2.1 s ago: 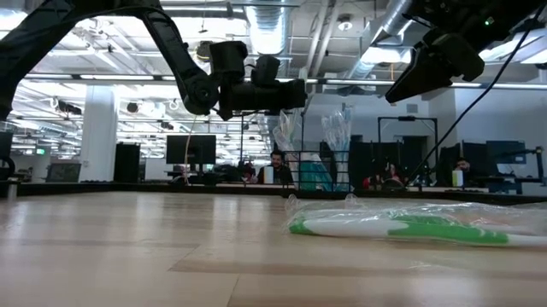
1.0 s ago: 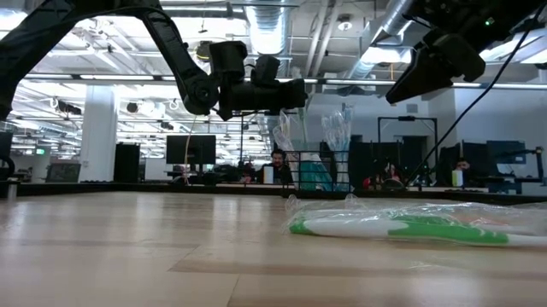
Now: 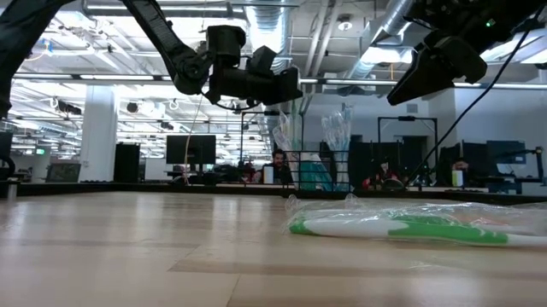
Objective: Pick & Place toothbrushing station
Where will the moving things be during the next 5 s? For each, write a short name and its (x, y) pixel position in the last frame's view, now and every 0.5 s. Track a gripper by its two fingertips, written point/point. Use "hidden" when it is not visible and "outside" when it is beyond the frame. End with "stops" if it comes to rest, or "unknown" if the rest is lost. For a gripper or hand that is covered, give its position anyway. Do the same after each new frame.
wrapped pale green toothbrush: (295, 117) (296, 119) (296, 124) (296, 138) (295, 150) stops
robot's left gripper: (301, 94)/(302, 93) (302, 94)/(303, 94) (303, 99)/(304, 99) (302, 104)/(304, 104) (299, 109)/(306, 107) (293, 76)/(302, 73) (325, 58)/(329, 50) (340, 39)/(341, 29) (344, 64)/(346, 55) (380, 120)/(385, 113) (411, 167)/(419, 163)

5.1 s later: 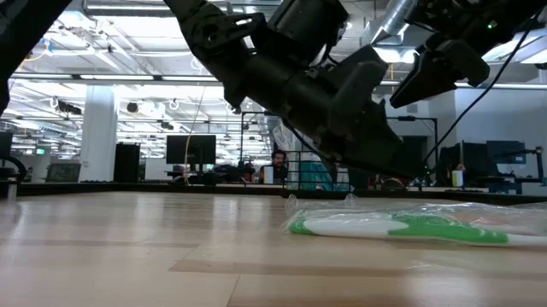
wrapped orange and white toothbrush: (449, 217) (449, 217) (449, 217) (449, 217) (449, 217) (449, 217) (444, 215) (399, 179) (330, 119) (300, 86) (311, 36)
robot's left gripper: (414, 174)/(422, 171) (428, 177)/(438, 172) (444, 211)/(456, 209) (466, 200)/(480, 195) (465, 208)/(480, 202) (450, 225)/(462, 223) (438, 220)/(439, 220) (396, 177)/(396, 177) (319, 120)/(320, 120) (296, 87)/(296, 87) (307, 40)/(307, 40)
robot's right gripper: (392, 106)/(391, 103) (392, 106)/(391, 103) (393, 106)/(392, 103) (393, 107)/(392, 104) (394, 107)/(393, 104) (394, 107)/(393, 104) (395, 108)/(394, 105) (395, 108)/(394, 105) (388, 102)/(388, 100) (382, 94)/(382, 93) (357, 48)/(356, 51)

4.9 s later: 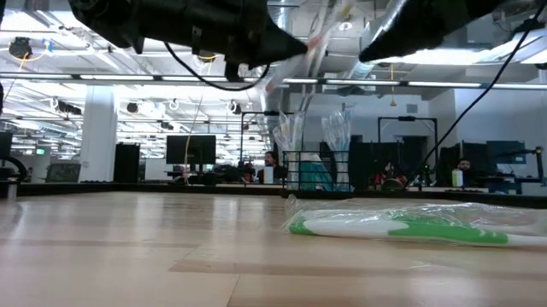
wrapped orange and white toothbrush: (311, 44) (313, 5) (310, 2) (312, 0) (325, 0) (332, 0) stops
robot's left gripper: (305, 52)/(305, 51) (311, 8)/(311, 8) outside outside outside outside outside outside outside outside outside
robot's right gripper: (361, 59)/(360, 60) (345, 4)/(343, 10) outside outside outside outside outside outside outside outside outside

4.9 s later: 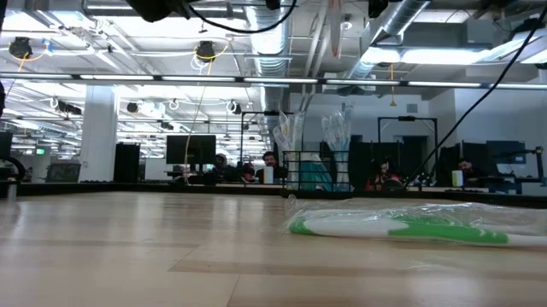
wrapped orange and white toothbrush: (335, 0) (335, 0) (335, 0) (336, 1) (336, 4) (333, 9) (327, 22) (317, 42) (300, 70) (293, 84) (290, 94)
robot's left gripper: outside outside outside outside outside outside outside (315, 26)/(315, 26) (302, 39)/(303, 39) (296, 58)/(297, 58) (293, 76)/(294, 76)
robot's right gripper: outside outside outside outside outside outside (369, 13)/(363, 21) (373, 23)/(367, 30) (362, 39)/(356, 45) stops

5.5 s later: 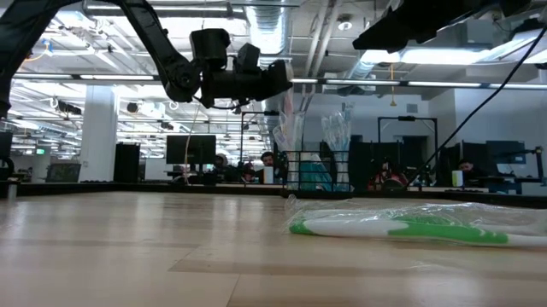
wrapped orange and white toothbrush: (288, 105) (288, 119) (288, 122) (289, 131) (290, 140) (291, 147) stops
robot's left gripper: (291, 84)/(291, 84) (291, 94)/(291, 94) (291, 96)/(293, 95) (292, 100)/(294, 99) (292, 107)/(298, 105) (292, 110)/(298, 107) (294, 119)/(295, 119) (294, 128)/(294, 128) (293, 128)/(295, 127) (286, 124)/(290, 123) (290, 121)/(293, 120)
robot's right gripper: (360, 41)/(354, 46) (360, 41)/(354, 46) (360, 41)/(354, 46) (360, 41)/(354, 46) (360, 41)/(354, 46) (360, 41)/(354, 46) (360, 42)/(355, 47) (362, 46)/(356, 51) (363, 47)/(357, 52) (363, 48)/(357, 53) (367, 78)/(361, 83)

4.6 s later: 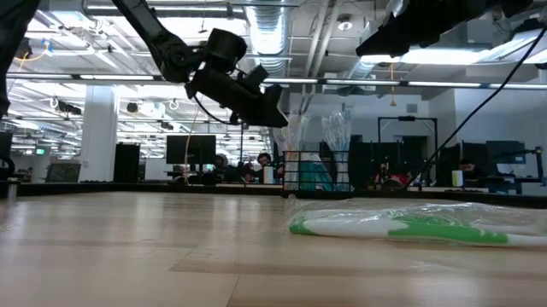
wrapped green and white toothbrush: (423, 228) (423, 228) (423, 228) (423, 228) (423, 228) (423, 228) (428, 231) (425, 225) (398, 198) (370, 172) (354, 156)
robot's left gripper: (284, 125)/(287, 124) (292, 122)/(296, 120) (306, 115)/(310, 113) (308, 114)/(312, 112) (308, 114)/(312, 112) (308, 114)/(312, 112) (308, 115)/(311, 113) (308, 115)/(311, 113) (308, 115)/(312, 113) (320, 104)/(322, 101) (325, 94)/(327, 87)
robot's right gripper: (363, 48)/(357, 53) (370, 94)/(364, 97) (403, 134)/(392, 139) (470, 166)/(451, 174) (524, 165)/(494, 178) (526, 182)/(497, 193) outside/(521, 231) (516, 222)/(512, 223) (474, 192)/(474, 192) (419, 164)/(419, 164) (383, 127)/(383, 127)

